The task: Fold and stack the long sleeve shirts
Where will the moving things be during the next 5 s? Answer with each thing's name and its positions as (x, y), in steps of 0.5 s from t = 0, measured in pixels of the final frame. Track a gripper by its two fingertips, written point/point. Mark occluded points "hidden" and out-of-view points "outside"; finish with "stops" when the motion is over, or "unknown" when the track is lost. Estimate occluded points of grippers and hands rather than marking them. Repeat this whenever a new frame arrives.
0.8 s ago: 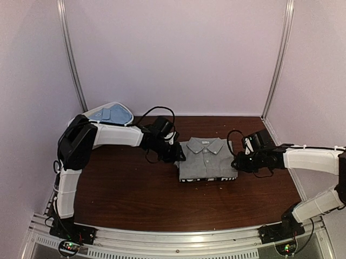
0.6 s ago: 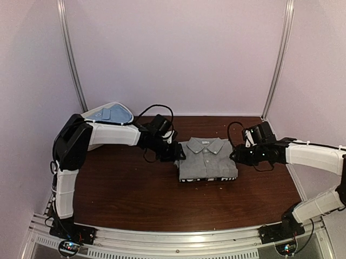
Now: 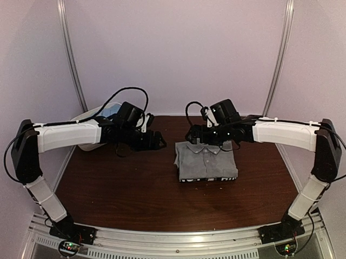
folded grey collared shirt: (207, 159) (207, 159) (207, 159) (216, 162) (234, 172) (250, 179) (259, 183) stops
folded black shirt with white lettering: (207, 162) (207, 162) (207, 162) (216, 166) (234, 175) (250, 182) (259, 185) stops
robot's left gripper: (151, 147)/(166, 145) (134, 141)/(149, 138) (132, 141)/(146, 139) (134, 143)/(147, 141) (137, 146)/(150, 144) (138, 146)/(151, 143) (140, 146)/(152, 142) (141, 146)/(153, 143) (141, 145)/(154, 142) (138, 135)/(150, 132) (132, 128)/(144, 126)
robot's right gripper: (187, 137)/(205, 139) (162, 139)/(179, 141) (159, 148)/(175, 151) (169, 149)/(185, 154) (186, 159)/(203, 164) (206, 164)/(222, 170) (214, 170)/(230, 176) (217, 169)/(233, 175) (215, 153)/(231, 160) (202, 137)/(220, 142) (202, 116)/(220, 121)

